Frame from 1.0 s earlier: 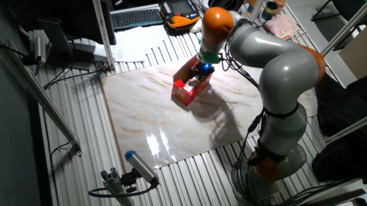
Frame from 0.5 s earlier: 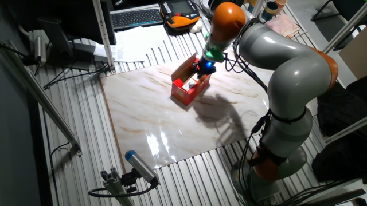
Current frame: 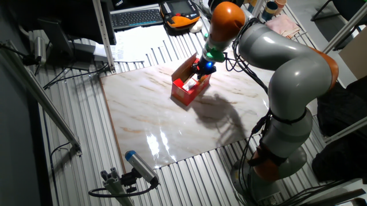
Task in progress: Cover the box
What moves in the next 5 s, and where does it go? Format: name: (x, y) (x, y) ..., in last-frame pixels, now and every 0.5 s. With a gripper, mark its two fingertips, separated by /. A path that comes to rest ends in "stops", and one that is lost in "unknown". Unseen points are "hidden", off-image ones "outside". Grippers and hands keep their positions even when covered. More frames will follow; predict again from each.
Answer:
gripper: (198, 77)/(198, 77) (198, 77)/(198, 77) (191, 69)/(191, 69) (186, 65)/(186, 65) (186, 65)/(186, 65) (186, 65)/(186, 65) (181, 61)/(181, 61) (178, 60)/(178, 60) (182, 63)/(182, 63) (185, 64)/(185, 64) (186, 63)/(186, 63)

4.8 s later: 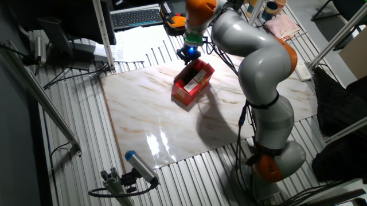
gripper: (185, 63)/(185, 63) (186, 63)/(186, 63) (184, 64)/(184, 64) (185, 67)/(185, 67) (186, 64)/(186, 64) (187, 66)/(187, 66) (189, 70)/(189, 70) (189, 72)/(189, 72) (188, 73)/(188, 73) (189, 72)/(189, 72) (189, 69)/(189, 69)

